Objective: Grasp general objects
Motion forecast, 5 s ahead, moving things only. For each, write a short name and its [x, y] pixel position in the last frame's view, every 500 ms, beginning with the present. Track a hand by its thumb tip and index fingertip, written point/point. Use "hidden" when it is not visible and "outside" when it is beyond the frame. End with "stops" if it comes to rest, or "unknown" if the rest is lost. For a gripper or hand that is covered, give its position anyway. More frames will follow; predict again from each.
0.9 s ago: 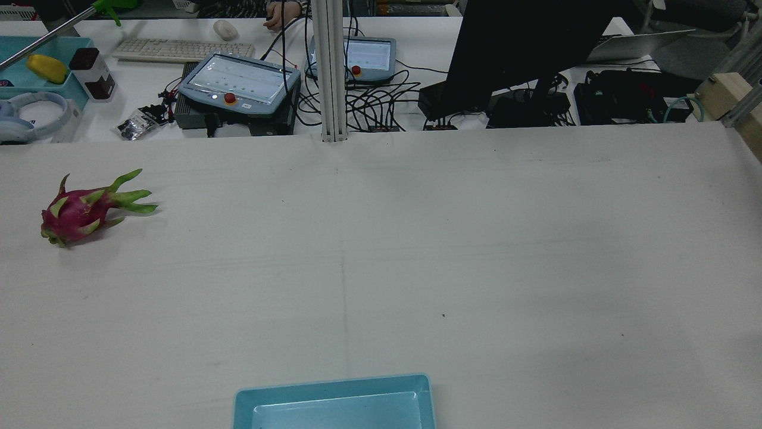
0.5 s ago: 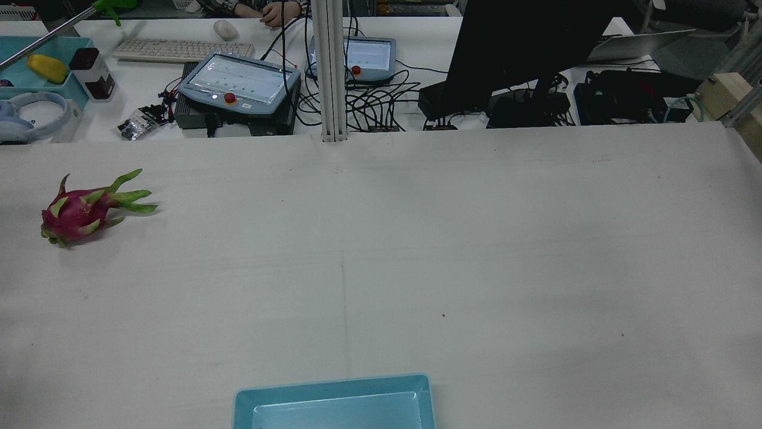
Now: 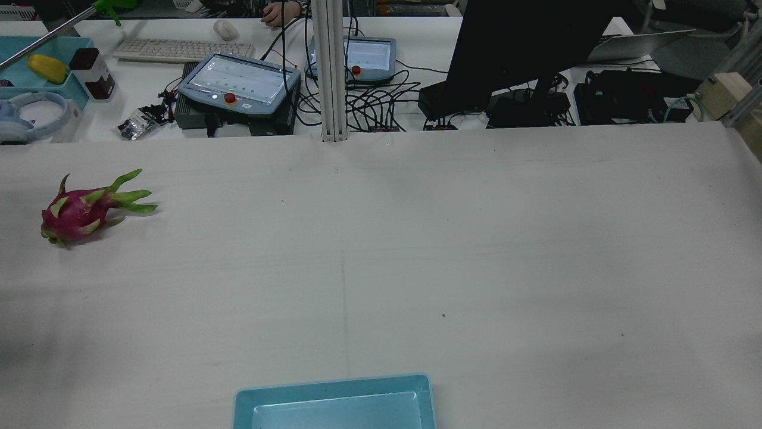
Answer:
five-fingered robot hand: outside [1, 196]/[48, 157] [18, 209]/[71, 161] [41, 222]/[95, 165] [53, 230]/[103, 172] [58, 236]/[104, 179] [64, 242]/[105, 186] [61, 246]/[98, 190] [67, 253]/[100, 197] [69, 254]/[99, 199] [78, 248]/[112, 193]

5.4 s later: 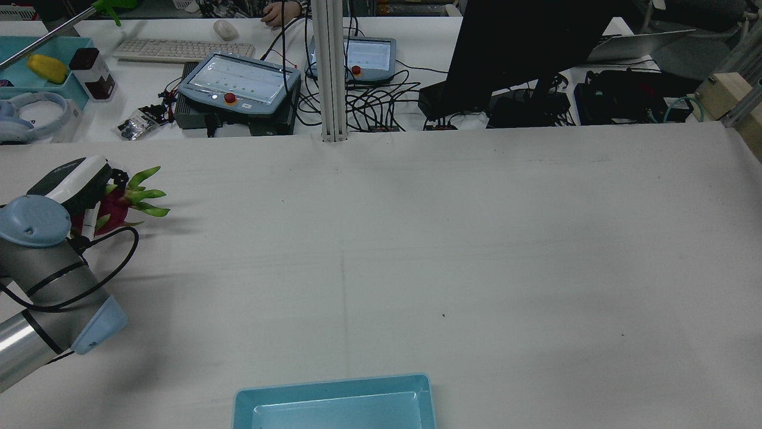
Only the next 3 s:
pink dragon fruit: [111, 207] [199, 269] [288, 330] [341, 380] [338, 413] [342, 428] [351, 428]
five-fingered robot hand: [87, 243]/[124, 188] [157, 302]/[216, 251] [227, 360]/[309, 314] [271, 403]/[365, 368] [275, 420]/[366, 409] [270, 428]/[367, 423] [254, 428]/[369, 411]

